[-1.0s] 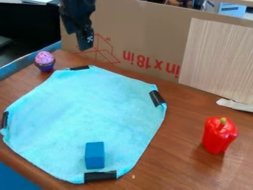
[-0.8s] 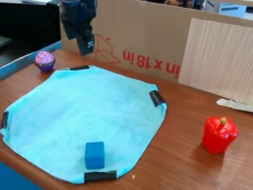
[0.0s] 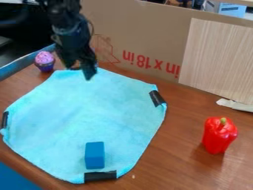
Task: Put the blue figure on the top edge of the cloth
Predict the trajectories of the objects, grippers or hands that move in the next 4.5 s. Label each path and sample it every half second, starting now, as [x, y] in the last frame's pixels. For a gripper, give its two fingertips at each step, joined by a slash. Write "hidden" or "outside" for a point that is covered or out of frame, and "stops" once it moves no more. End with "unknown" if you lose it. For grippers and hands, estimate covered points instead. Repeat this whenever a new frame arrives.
blue block: [94, 155] [94, 155] [94, 155] [94, 155] [94, 155] [94, 155] [100, 151] [126, 153] [160, 164] [187, 174]
black robot gripper: [88, 80]/[68, 67] [108, 96]/[82, 91] [131, 118]/[98, 118] [127, 140]/[91, 142] [121, 154]/[84, 157] [113, 158]/[81, 162] [113, 157]/[87, 160] [139, 160]/[115, 160] [173, 173]/[148, 170] [200, 182]/[175, 177]

